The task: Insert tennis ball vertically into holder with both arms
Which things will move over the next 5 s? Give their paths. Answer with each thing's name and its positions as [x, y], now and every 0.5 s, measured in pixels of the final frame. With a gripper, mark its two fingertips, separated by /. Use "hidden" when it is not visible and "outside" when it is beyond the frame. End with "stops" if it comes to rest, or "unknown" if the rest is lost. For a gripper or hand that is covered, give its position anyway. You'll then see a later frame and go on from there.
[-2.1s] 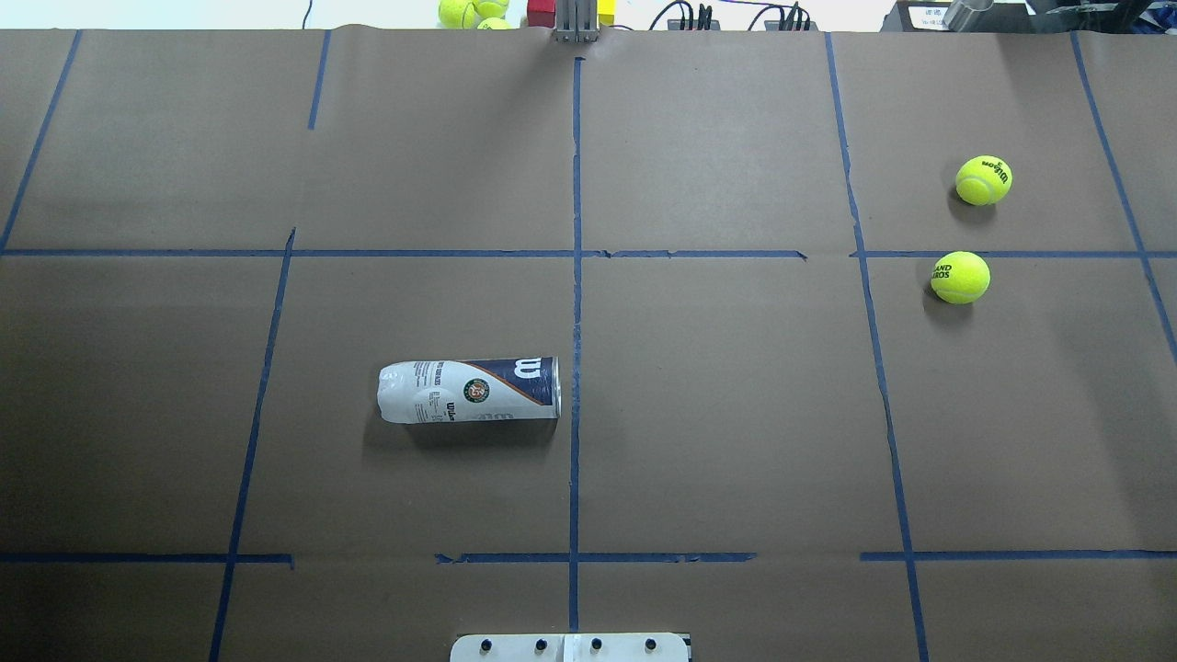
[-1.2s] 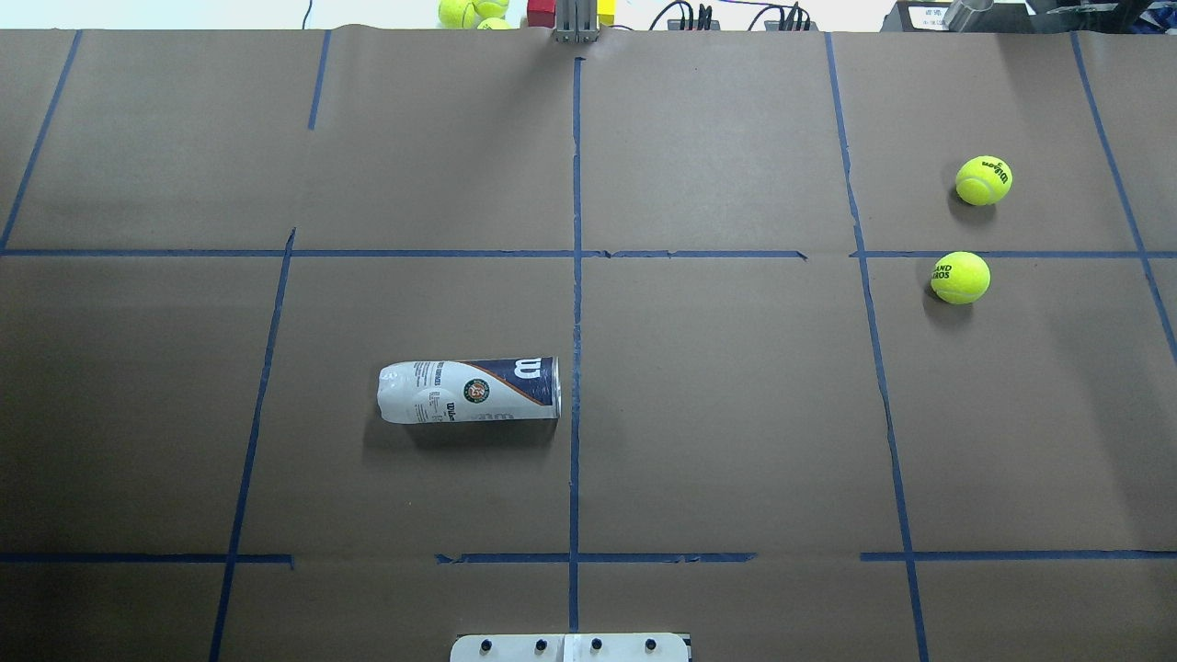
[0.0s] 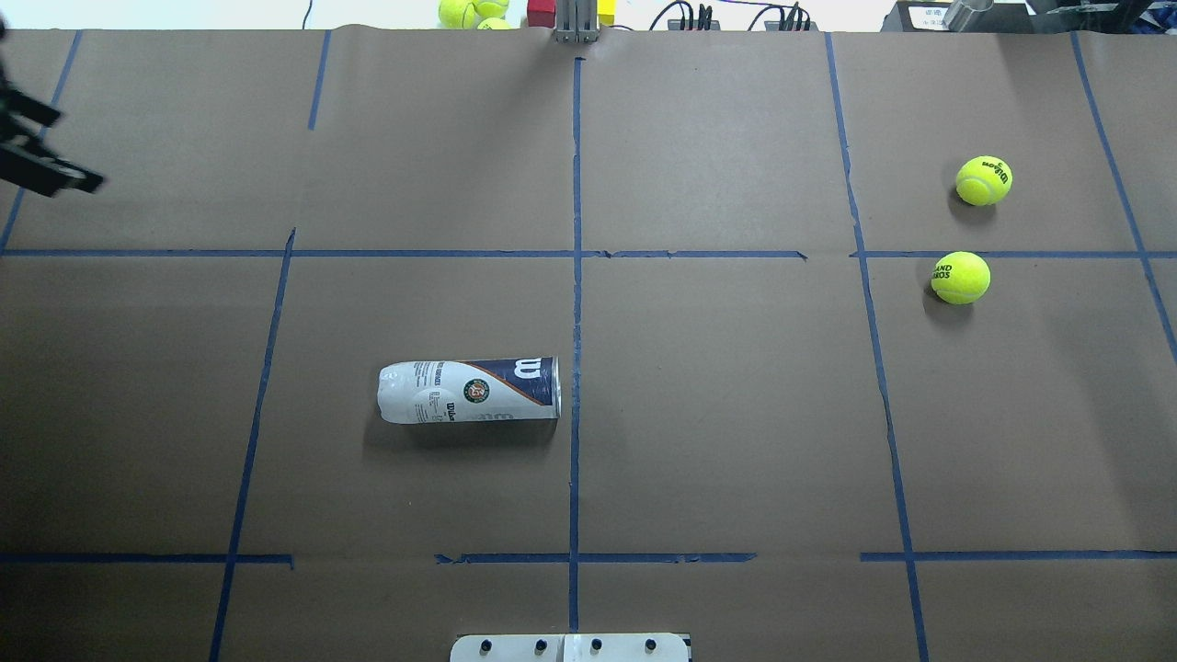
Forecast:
robot's left gripper: [61, 126]/[98, 186] [292, 175]/[313, 244] [418, 245]/[435, 318] [475, 307]/[484, 384] [515, 314]/[520, 388] [524, 335]/[527, 407] [524, 351]/[527, 422] [527, 353]/[530, 422] [526, 355]/[528, 422] [524, 363]/[527, 414] [531, 365]/[533, 408]

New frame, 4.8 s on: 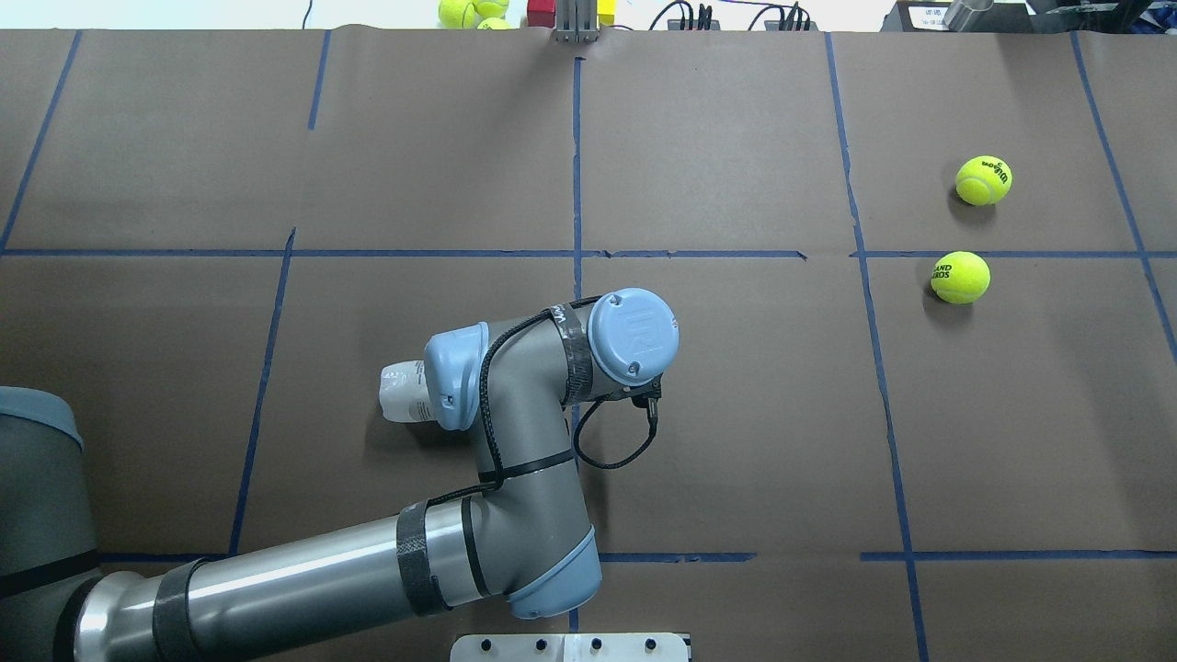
tennis ball can: [471, 390] [499, 372] [572, 328] [632, 304] [630, 262] [590, 256] [570, 267] [572, 289] stops
robot's left gripper: [526, 367]/[528, 410] [553, 346]/[557, 391] [616, 285]/[627, 335] [669, 247]/[691, 297] [647, 213]/[672, 264] [595, 212]/[618, 258] [574, 227]/[596, 271] [577, 253]/[599, 297] [572, 247]/[598, 296] stops

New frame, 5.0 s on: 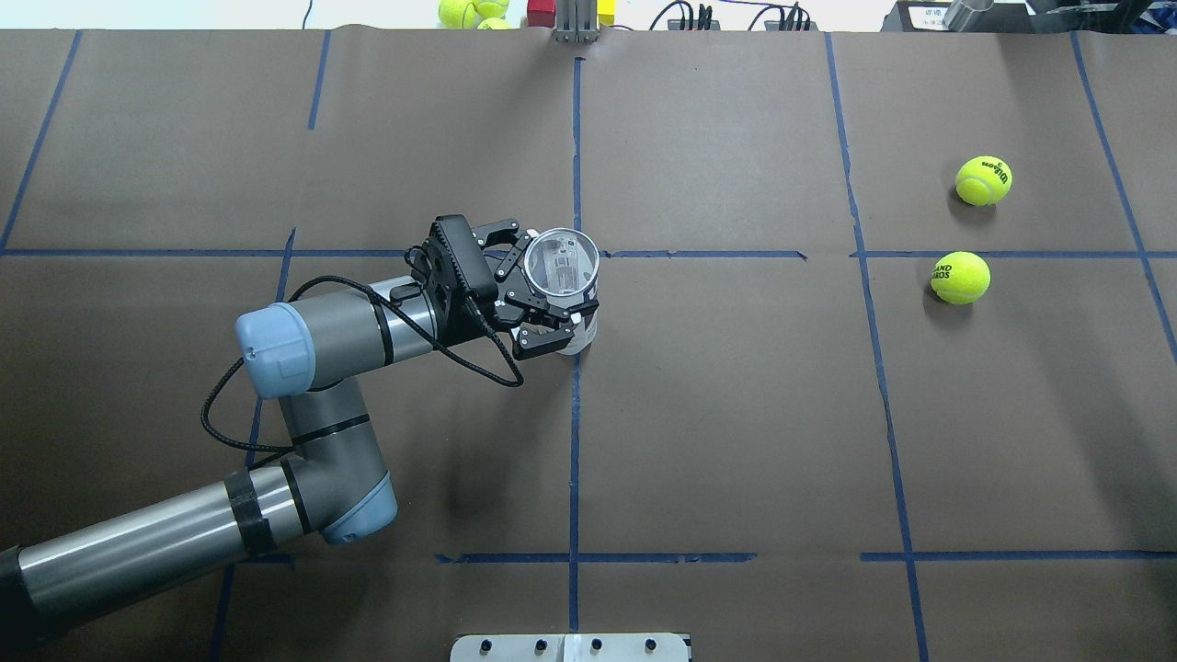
yellow tennis ball: [960, 278] [960, 278] [960, 278] [960, 278] [960, 278] [925, 254] [844, 225] [739, 209] [630, 220] [593, 239] [582, 260]
robot's right gripper: outside [1063, 244]/[1128, 224] [972, 268]/[1031, 247] [947, 287]/[1003, 265] [934, 296]/[981, 277] [904, 270]/[945, 256] [814, 235]/[860, 231] [702, 217]/[759, 225] [591, 224]/[652, 239] [535, 249]/[595, 264] [533, 265]/[594, 279]

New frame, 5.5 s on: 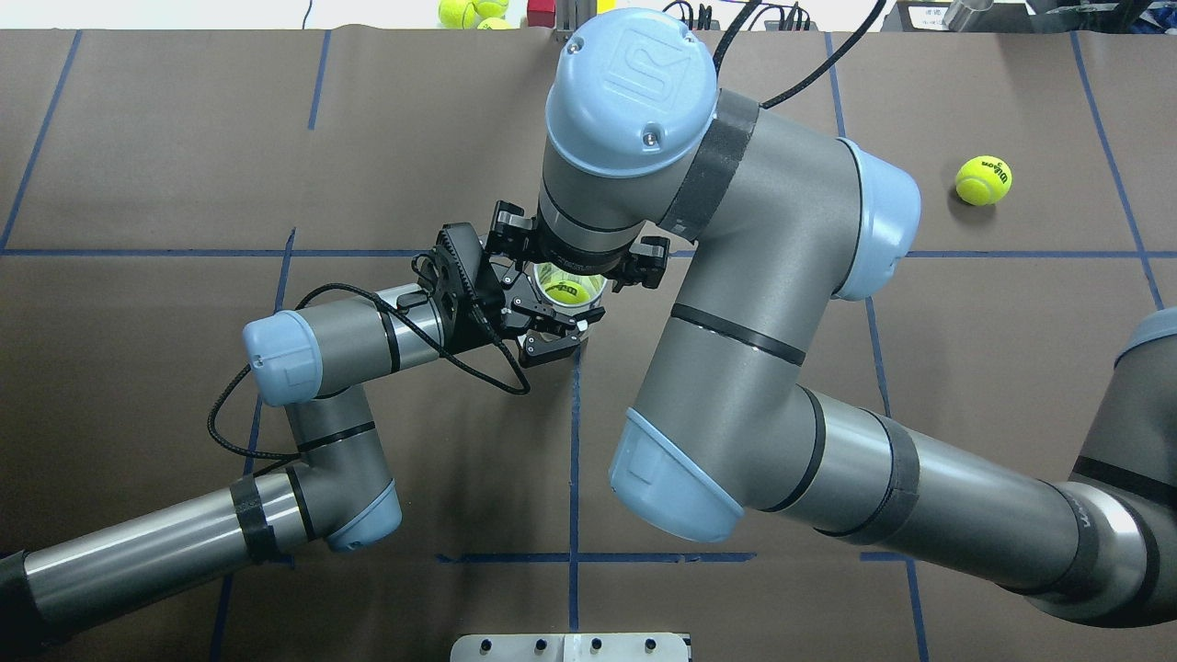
yellow tennis ball: [570, 281] [571, 299] [572, 315] stops
yellow tennis ball: [984, 180] [984, 180] [984, 180] hidden hidden hidden [984, 180] [984, 180] [981, 179] [964, 164] [913, 141]
robot's right gripper: [525, 266]/[607, 283] [534, 266]/[622, 279] [635, 211]/[721, 213] [796, 163]/[874, 148] [892, 138]/[960, 113] [945, 130]/[1003, 100] [963, 158]/[1016, 127] [955, 192]/[1005, 161] [956, 209]/[1004, 178] [946, 187]/[982, 166] [890, 155]/[931, 143]

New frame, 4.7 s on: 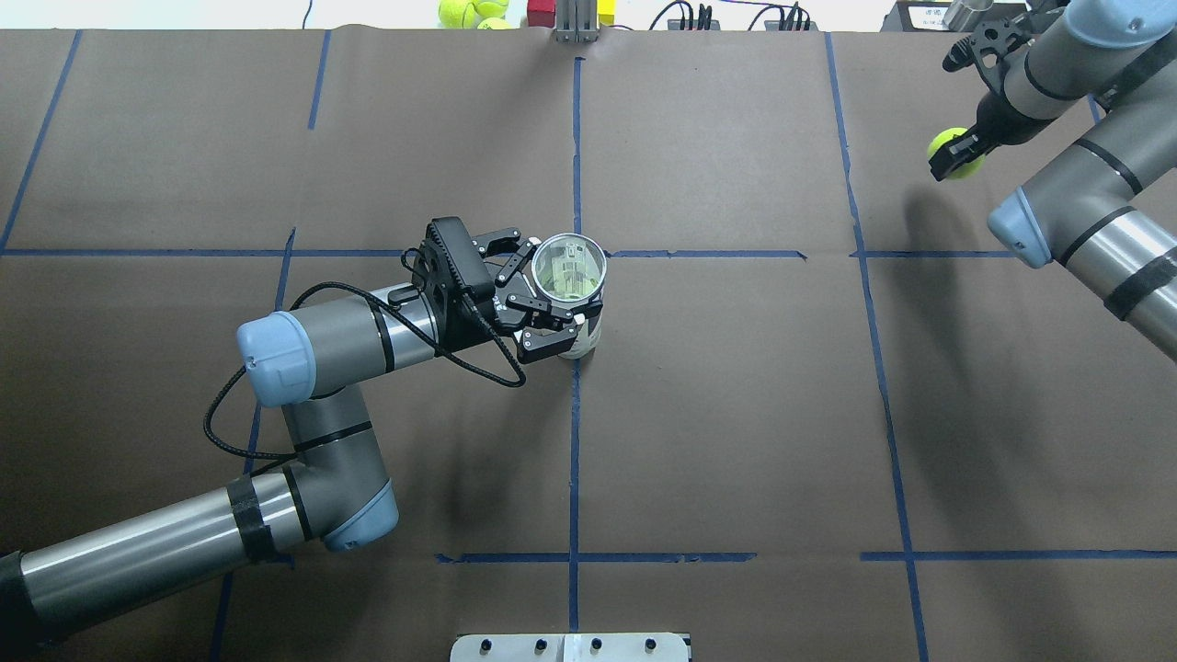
yellow tennis ball: [954, 153] [896, 137] [777, 174] [662, 206] [609, 236] [570, 259] [572, 261] [570, 276] [572, 292] stops
robot's right gripper: [933, 176]/[969, 157] [866, 156]/[909, 146] [743, 187]/[797, 189] [623, 216]/[684, 226] [556, 249]/[619, 261] [535, 265]/[598, 277] [539, 263]/[601, 274] [533, 258]/[609, 272] [529, 255]/[615, 269] [568, 215]/[659, 223] [678, 182]/[764, 181]

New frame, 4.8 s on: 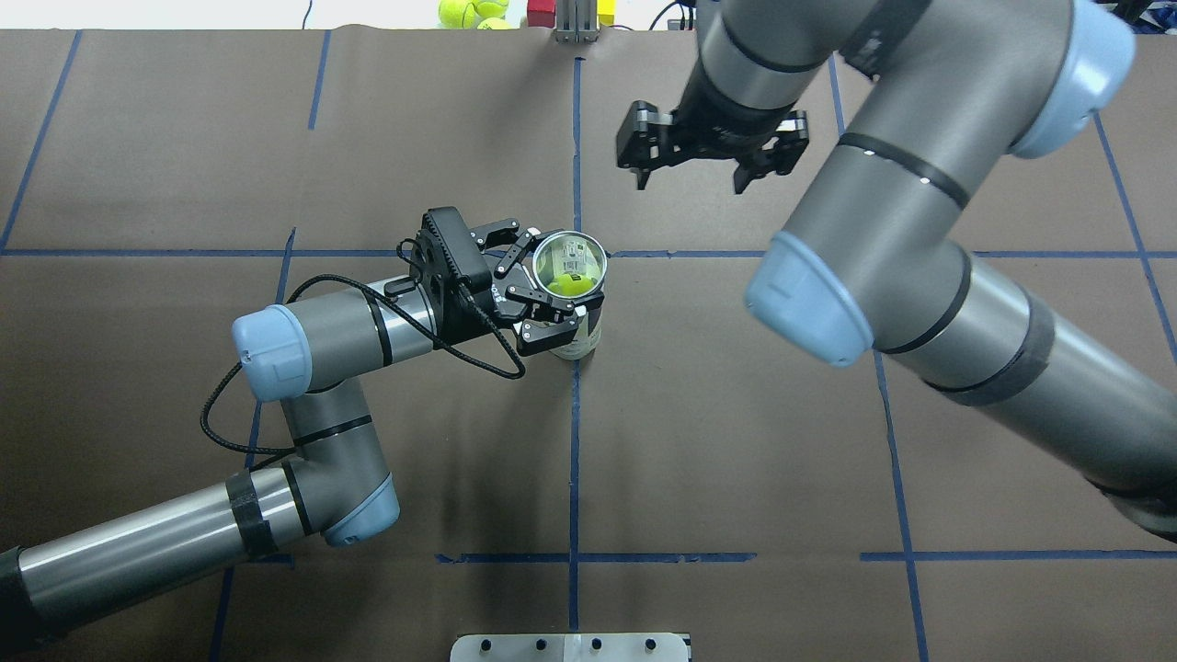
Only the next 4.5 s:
robot's left gripper: [568, 239]/[602, 295] [570, 211]/[608, 269] [529, 135]/[574, 188] [438, 91]/[488, 139] [326, 59]/[384, 112] [200, 64]/[261, 119] [59, 134]/[130, 175] outside outside outside
robot's right gripper: [641, 185]/[729, 188] [729, 183]/[812, 175] [854, 172]/[930, 152] [1037, 174]/[1107, 143] outside outside outside outside outside outside

